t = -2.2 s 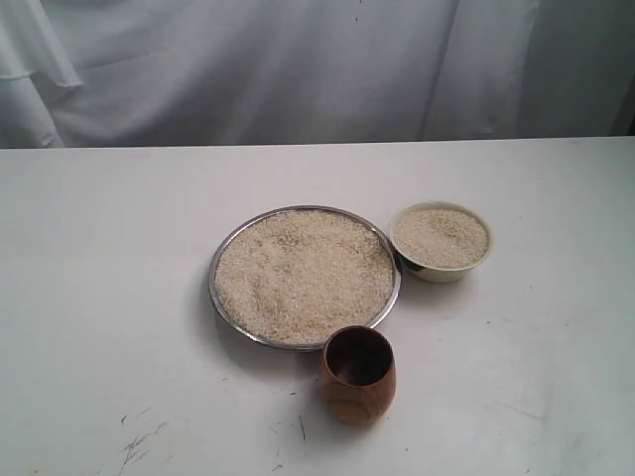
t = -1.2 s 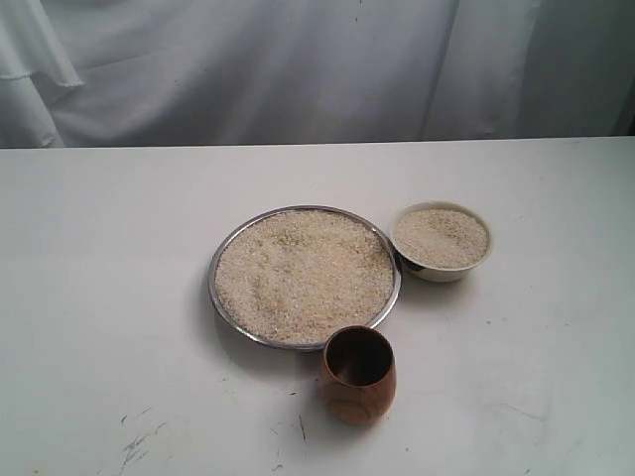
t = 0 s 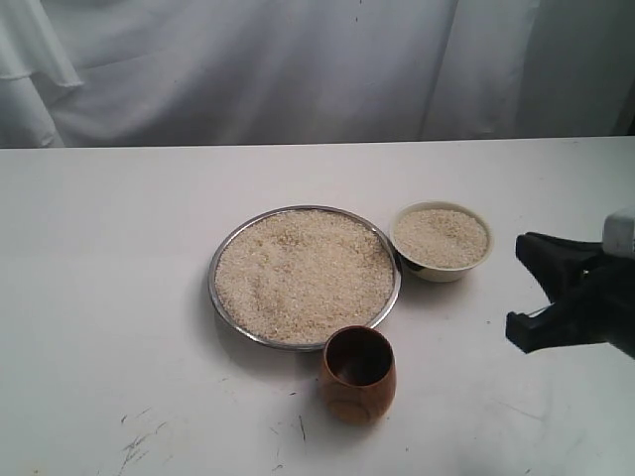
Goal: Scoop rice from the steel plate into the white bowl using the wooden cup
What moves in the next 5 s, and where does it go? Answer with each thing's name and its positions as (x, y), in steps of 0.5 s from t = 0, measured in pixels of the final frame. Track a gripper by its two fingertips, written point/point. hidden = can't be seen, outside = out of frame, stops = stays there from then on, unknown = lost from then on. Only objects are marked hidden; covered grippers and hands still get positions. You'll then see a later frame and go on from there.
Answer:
robot's right gripper: (532, 236)/(532, 236) (506, 305)/(506, 305) (481, 327)/(481, 327) (460, 311)/(460, 311) (452, 313)/(452, 313) (441, 392)/(442, 390) (394, 450)/(454, 368) (390, 463)/(449, 392) (386, 443)/(447, 377) (395, 425)/(460, 364) (395, 419)/(458, 353)

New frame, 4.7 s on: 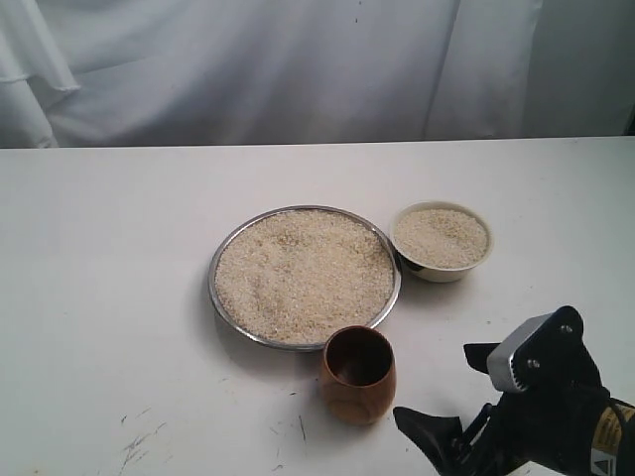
wooden cup: (357, 375) (357, 375) (357, 375) (357, 375) (357, 375) (358, 373) (368, 292) (364, 236) (340, 250) (336, 238) (343, 246)
robot's right gripper: (402, 415)/(468, 354) (380, 407)/(441, 340) (346, 400)/(401, 336) (323, 406)/(378, 331) (320, 393)/(377, 322) (329, 393)/(374, 340) (358, 335)/(411, 291) (338, 222)/(392, 181) (318, 270)/(360, 219) (319, 256)/(345, 194) (324, 270)/(351, 210)

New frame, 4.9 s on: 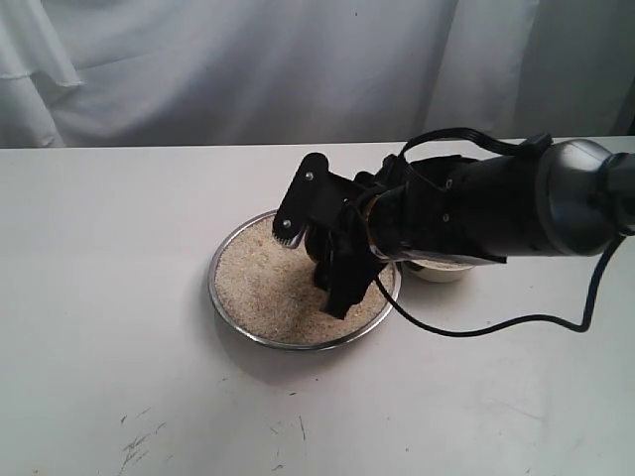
wooden cup: (340, 246) (357, 249) (359, 250) (359, 250) (359, 250) (359, 250) (359, 250) (356, 250) (346, 252) (328, 255) (327, 260)
robot's right gripper: (325, 269)/(351, 209) (318, 276)/(356, 208) (316, 209)/(365, 144) (367, 166)/(367, 166) (355, 142)/(355, 142) (406, 175)/(406, 175) (429, 205)/(429, 205) (404, 232)/(404, 232) (377, 226)/(377, 226) (344, 219)/(344, 219) (331, 220)/(331, 220)

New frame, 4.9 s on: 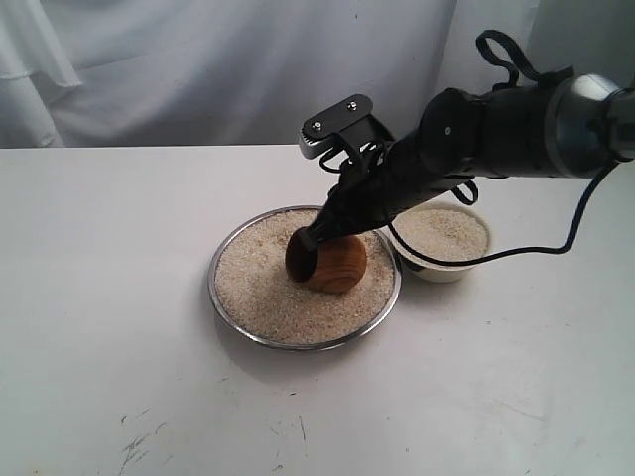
robot's right gripper: (332, 220)/(332, 220) (330, 215)/(330, 215) (342, 232)/(342, 232) (331, 241)/(331, 241) (326, 231)/(326, 231) (323, 226)/(323, 226) (355, 251)/(383, 218) (348, 260)/(383, 213) (346, 272)/(359, 209) (329, 282)/(341, 221) (328, 275)/(342, 215)

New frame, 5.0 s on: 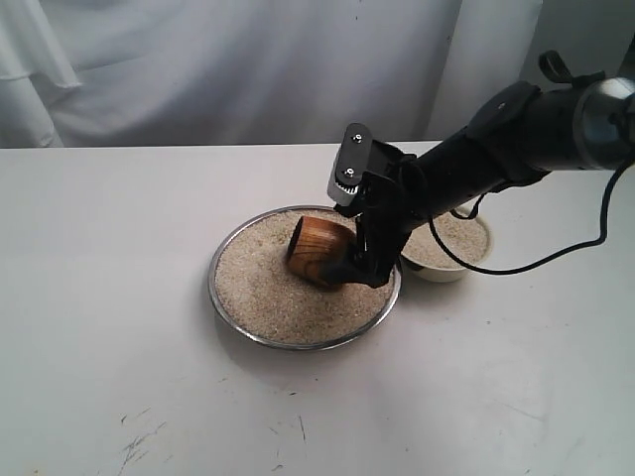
robot's right gripper: (328, 275)/(342, 215) (311, 264)/(335, 210) (312, 263)/(338, 211) (352, 237)/(379, 186) (335, 255)/(354, 202) (318, 270)/(336, 217) (320, 277)/(340, 222) (318, 280)/(338, 224) (321, 286)/(343, 231) (315, 281)/(340, 228) (313, 283)/(339, 242)

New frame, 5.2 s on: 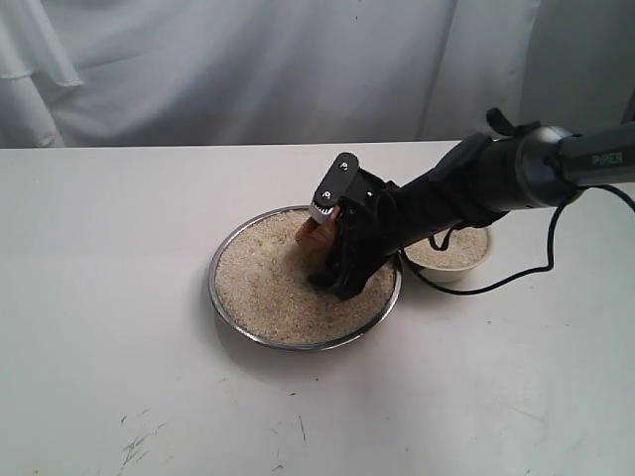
wooden cup: (328, 240) (324, 224) (327, 222) (344, 219) (364, 214) (363, 212) (362, 210) (354, 236) (342, 247) (334, 250) (332, 250)
robot's right gripper: (318, 280)/(342, 236) (320, 263)/(339, 213) (338, 273)/(334, 213) (346, 236)/(339, 175) (379, 231)/(344, 181) (387, 210)/(344, 169) (389, 196)/(344, 162) (377, 221)/(329, 194) (359, 235)/(312, 206) (356, 242)/(311, 211) (354, 250)/(310, 216)

